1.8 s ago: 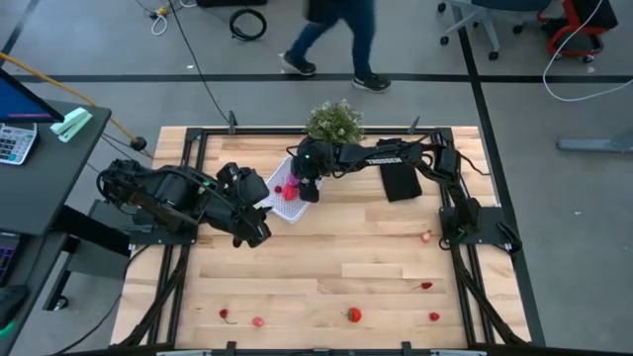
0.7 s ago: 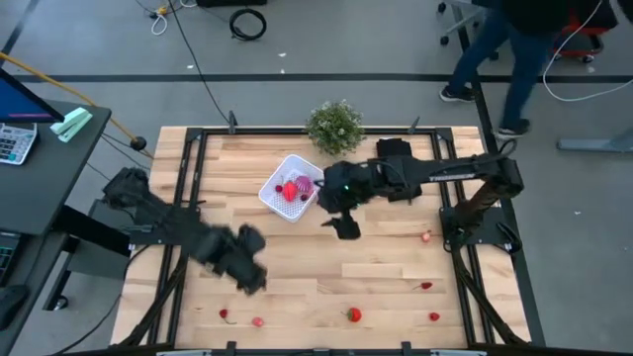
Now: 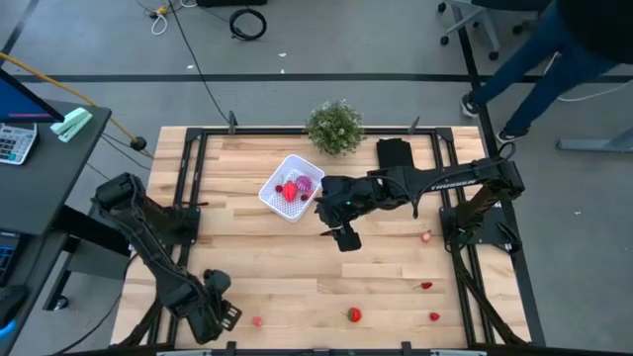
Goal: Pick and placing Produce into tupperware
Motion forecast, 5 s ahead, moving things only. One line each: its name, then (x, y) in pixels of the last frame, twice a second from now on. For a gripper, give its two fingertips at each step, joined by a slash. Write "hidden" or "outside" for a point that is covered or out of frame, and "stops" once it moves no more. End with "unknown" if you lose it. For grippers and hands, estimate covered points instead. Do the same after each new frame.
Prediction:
robot's left gripper: (217, 308)/(224, 313) (219, 313)/(227, 318) (220, 314)/(227, 318) (222, 317)/(228, 321) (224, 315)/(225, 316) (241, 284)/(241, 284) (263, 200)/(263, 200) (280, 189)/(280, 189) (280, 189)/(282, 192) (288, 179)/(292, 186) (304, 173)/(307, 180)
robot's right gripper: (321, 235)/(316, 214) (320, 233)/(314, 211) (319, 233)/(314, 211) (321, 234)/(316, 212) (321, 234)/(316, 212) (318, 233)/(313, 212) (330, 235)/(327, 214) (329, 235)/(325, 214) (328, 235)/(324, 214) (354, 268)/(356, 249) (393, 247)/(404, 235)

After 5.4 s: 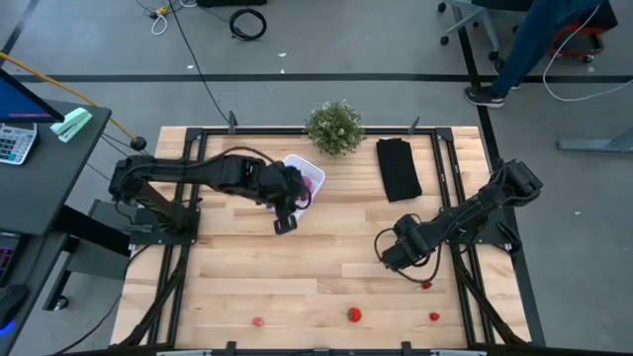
robot's left gripper: (297, 199)/(298, 206) (297, 209)/(298, 217) (297, 209)/(298, 216) (286, 212)/(286, 215) (249, 206)/(249, 207) (232, 185)/(232, 186) (231, 185)/(232, 186) (231, 186)/(232, 187) (247, 249)/(247, 249) (253, 279)/(254, 283) (252, 313)/(249, 323)
robot's right gripper: (416, 245)/(428, 236) (423, 243)/(435, 236) (419, 239)/(430, 233) (414, 236)/(416, 235) (342, 212)/(344, 210) (299, 187)/(301, 185) (287, 192)/(289, 187) (308, 199)/(312, 191) (351, 265)/(352, 254) (354, 280)/(355, 265) (349, 269)/(351, 253)

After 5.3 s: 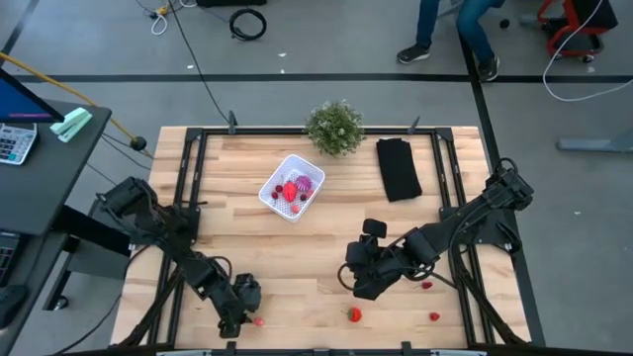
small pink fruit: (258, 321) (263, 321) (265, 321) (267, 319) (281, 279) (291, 232) hidden hidden hidden hidden hidden
robot's left gripper: (255, 311)/(252, 321) (260, 315)/(258, 325) (266, 317)/(263, 330) (269, 318)/(267, 328) (289, 294)/(289, 296) (290, 198)/(291, 201) (287, 191)/(291, 200) (296, 186)/(300, 197) (296, 186)/(301, 196) (297, 186)/(302, 196) (299, 191)/(303, 201)
robot's right gripper: (347, 265)/(350, 250) (347, 265)/(350, 250) (347, 265)/(350, 250) (347, 265)/(350, 250) (347, 265)/(350, 249) (347, 262)/(349, 247) (346, 268)/(348, 252) (350, 304)/(347, 290) (347, 318)/(342, 303) (342, 319)/(339, 305) (347, 319)/(346, 308)

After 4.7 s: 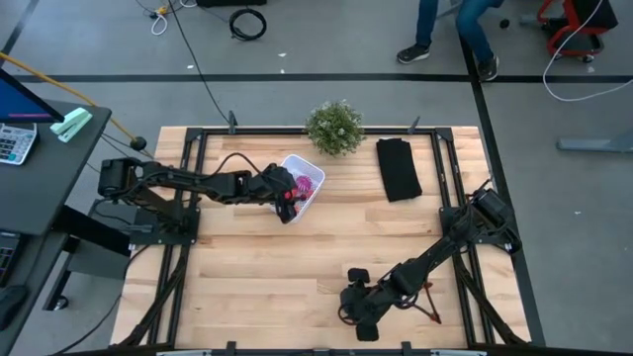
red strawberry with green top: hidden hidden hidden hidden hidden hidden hidden (300, 176) (300, 183) (299, 196) (299, 199)
robot's left gripper: (298, 188)/(302, 198) (300, 190)/(304, 200) (311, 185)/(315, 195) (308, 187)/(312, 196) (307, 187)/(311, 197) (307, 187)/(311, 197) (307, 185)/(311, 194) (290, 157)/(294, 166) (282, 159)/(285, 168) stops
robot's right gripper: (344, 320)/(343, 306) (347, 316)/(346, 310) (345, 309)/(345, 306) (354, 311)/(353, 299) (364, 301)/(364, 293) (363, 296)/(363, 296) (336, 245)/(336, 245) (293, 169)/(293, 169) (294, 177)/(294, 176) (299, 181)/(302, 173) (380, 246)/(381, 238)

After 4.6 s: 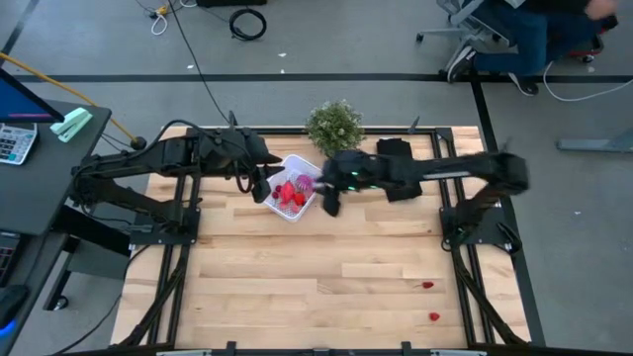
red cherry with stem: (426, 286) hidden hidden hidden hidden hidden hidden hidden hidden (297, 189) (297, 189)
robot's left gripper: (281, 160)/(284, 167) (281, 161)/(283, 168) (282, 164)/(285, 170) (285, 166)/(287, 172) (285, 166)/(287, 172) (285, 167)/(287, 172) (287, 166)/(289, 171) (286, 166)/(288, 171) (284, 168)/(285, 172) (282, 169)/(284, 173) (273, 179)/(275, 183)
robot's right gripper: (310, 189)/(312, 181) (391, 262)/(392, 254) (410, 289)/(411, 277) (411, 296)/(411, 281) (414, 291)/(414, 279) (406, 280)/(407, 279) (344, 212)/(344, 212) (301, 177)/(301, 177) (288, 186)/(290, 181) (359, 241)/(361, 233) (412, 301)/(412, 291)

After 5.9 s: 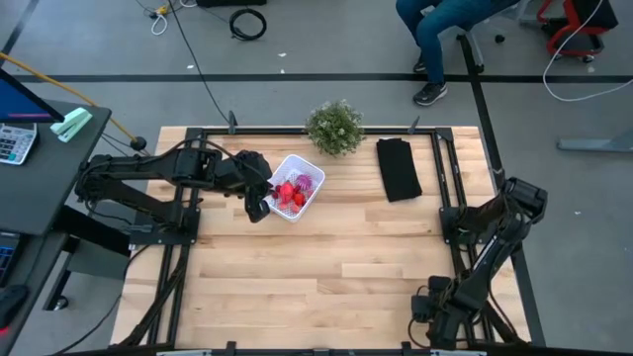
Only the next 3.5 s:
robot's left gripper: (273, 187)/(274, 191) (273, 187)/(275, 191) (273, 187)/(275, 191) (273, 187)/(275, 191) (248, 201)/(251, 205) (267, 220)/(273, 229) (278, 224)/(284, 234) (277, 215)/(284, 224)
robot's right gripper: (434, 328)/(434, 312) (437, 326)/(436, 310) (428, 301)/(429, 299) (367, 246)/(368, 244) (351, 223)/(354, 216) stops

